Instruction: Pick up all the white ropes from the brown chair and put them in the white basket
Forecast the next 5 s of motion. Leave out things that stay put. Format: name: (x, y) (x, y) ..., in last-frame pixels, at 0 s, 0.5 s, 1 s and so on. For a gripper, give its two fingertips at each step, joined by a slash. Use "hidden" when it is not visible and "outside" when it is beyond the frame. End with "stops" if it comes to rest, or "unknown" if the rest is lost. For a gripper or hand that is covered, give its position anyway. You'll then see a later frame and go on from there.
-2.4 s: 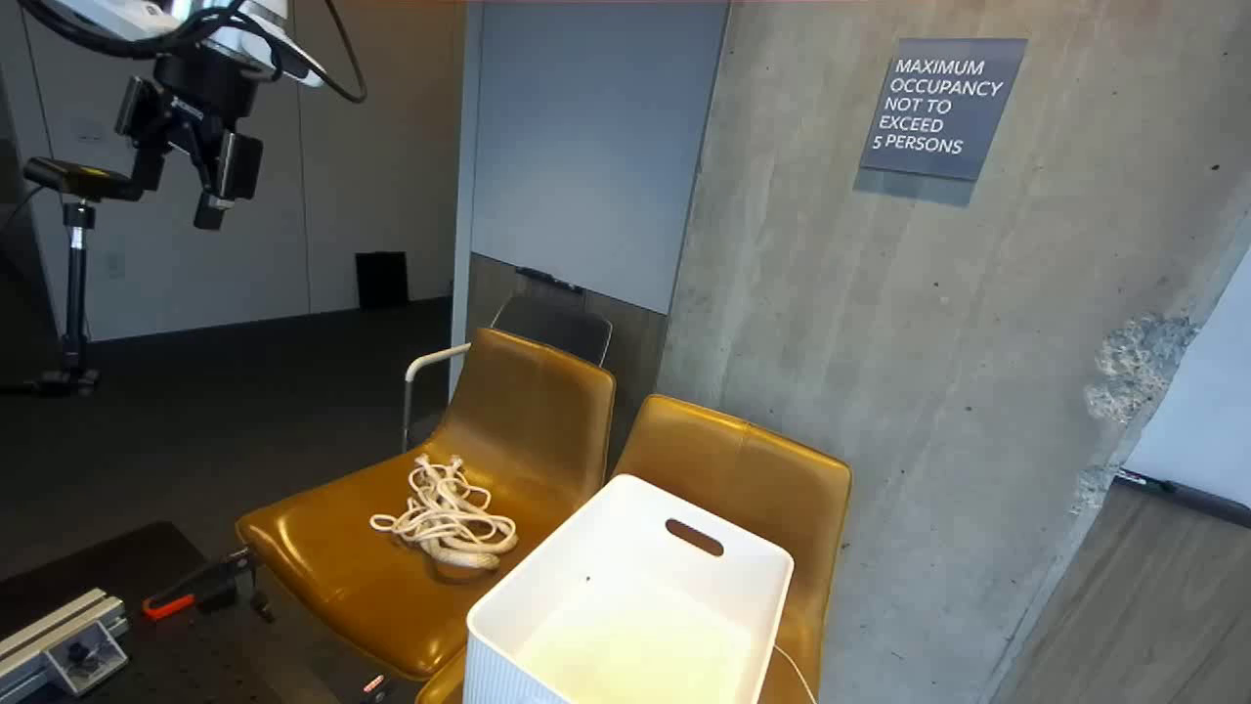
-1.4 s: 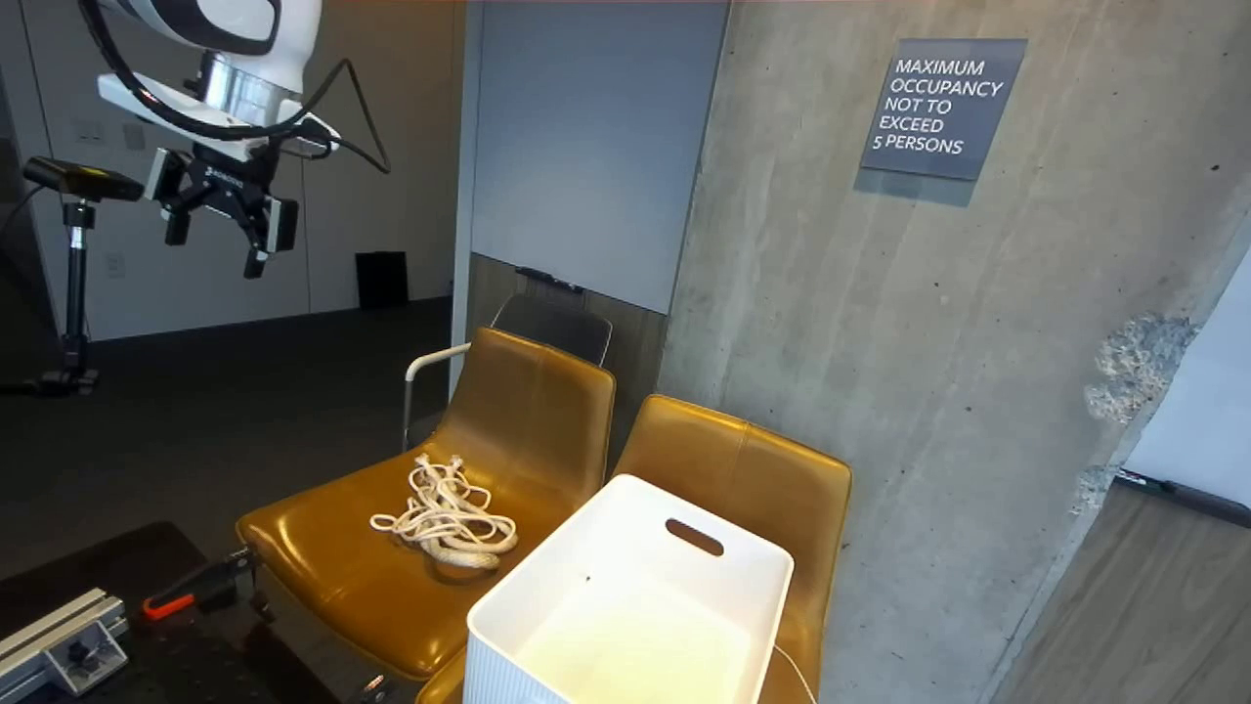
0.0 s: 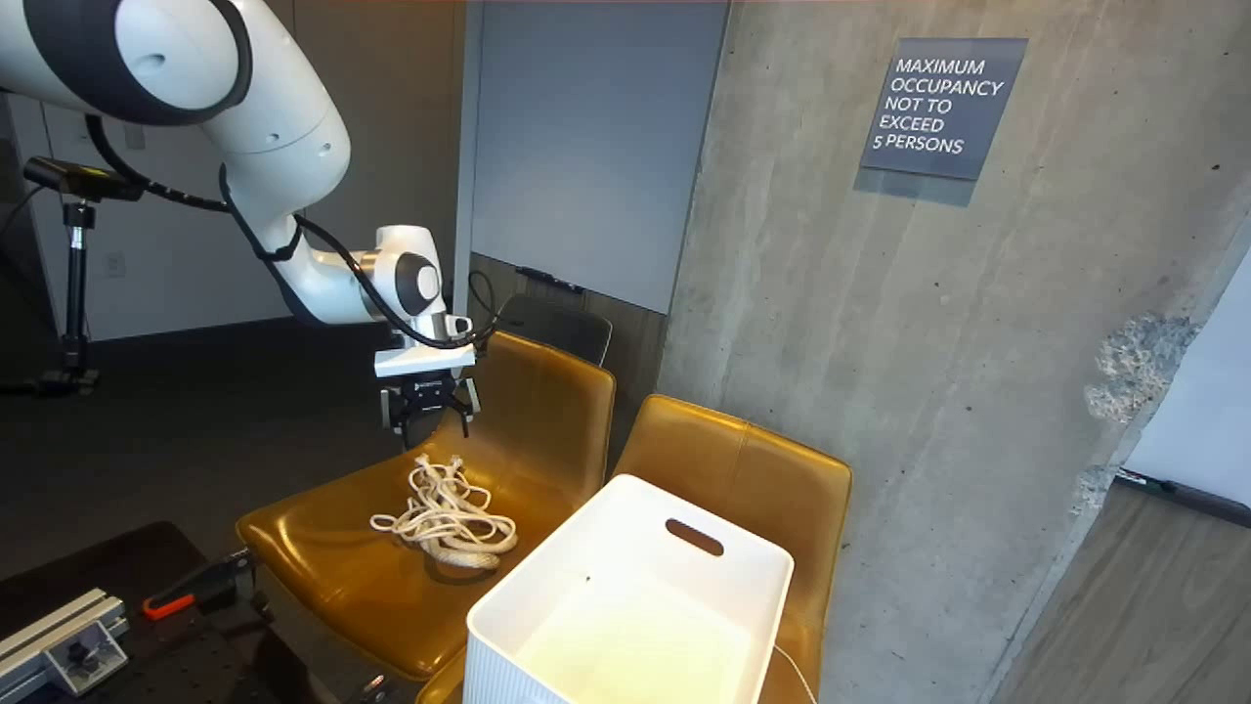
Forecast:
bundle of white ropes: (448, 516) (448, 516) (448, 516) (448, 521) (449, 529) (450, 498) (455, 422) (491, 347) (532, 278) (535, 249) (572, 285)
gripper: (466, 432)/(413, 442) (474, 478)/(422, 488) (468, 508)/(416, 516) (464, 531)/(417, 536) (452, 533)/(434, 534) (455, 485)/(446, 485) (458, 382)/(449, 382) (504, 286)/(495, 284) (564, 195)/(553, 191) (574, 164)/(563, 156) (604, 196)/(593, 186)

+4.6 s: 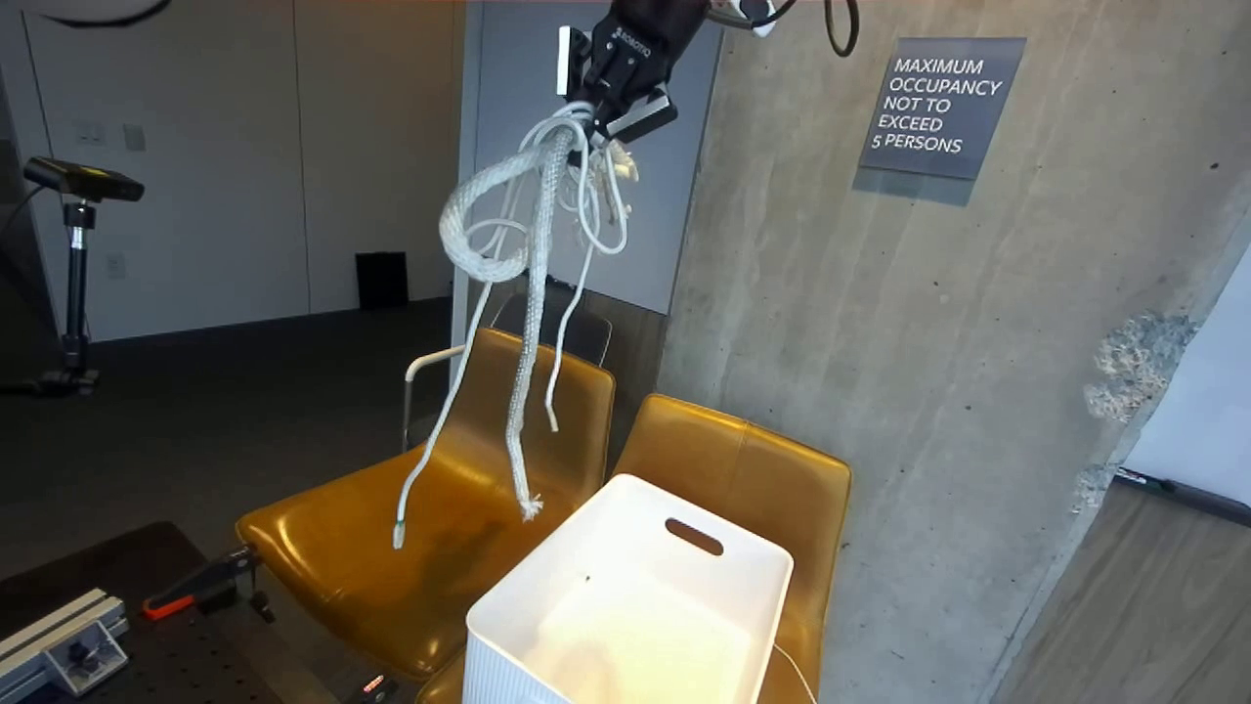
bundle of white ropes: (532, 248) (585, 293) (690, 311) (733, 344) (749, 367) (774, 333) (776, 316) (775, 306) (771, 302) (773, 298) (773, 309)
gripper: (574, 166)/(563, 157) (619, 202)/(608, 193) (709, 230)/(697, 225) (750, 263)/(737, 258) (763, 290)/(750, 286) (789, 237)/(773, 234) (790, 218)/(774, 215) (788, 213)/(773, 210) (784, 208)/(769, 205) (790, 202)/(774, 199) (790, 193)/(775, 190)

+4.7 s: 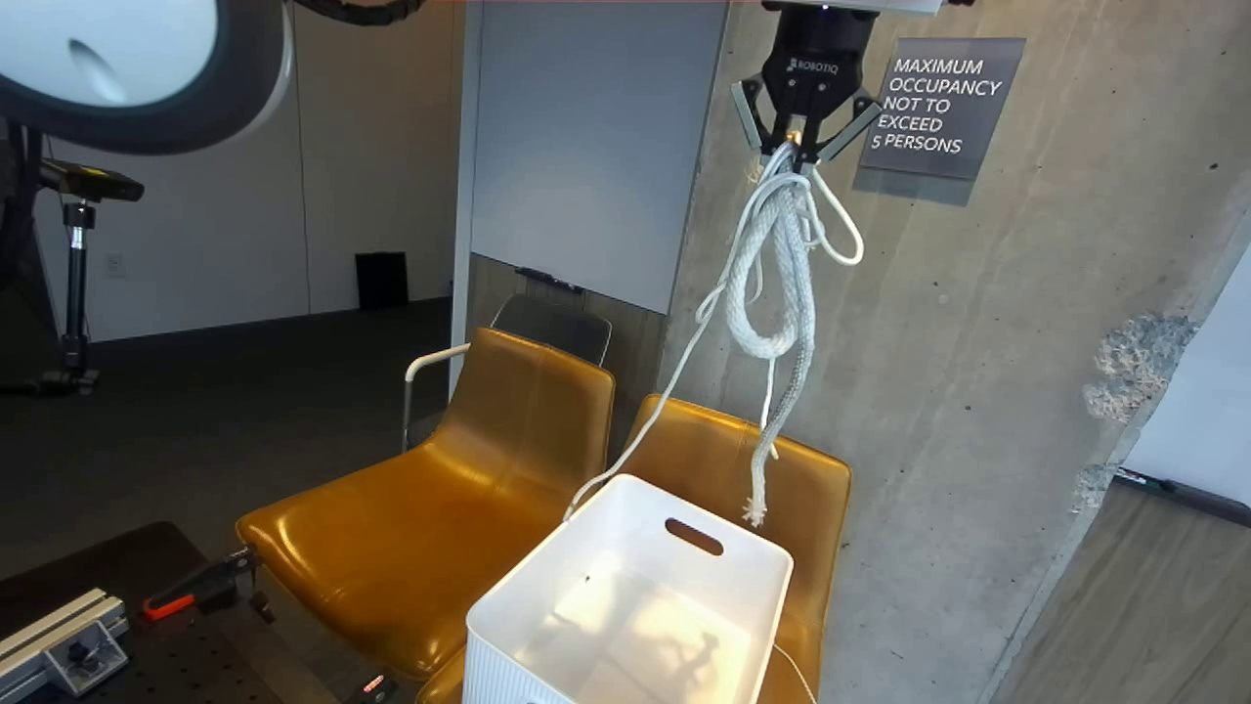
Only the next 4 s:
bundle of white ropes: (774, 297) (772, 315) (770, 332) (760, 354) (736, 383) (711, 413) (682, 479) (649, 577) (629, 636)
gripper: (789, 200)/(774, 197) (793, 190)/(777, 188) (794, 203)/(779, 200) (779, 258)/(764, 252) (740, 269)/(726, 263) (728, 321)/(715, 314) (725, 345)/(696, 329) (740, 348)/(673, 312) (715, 338)/(646, 297)

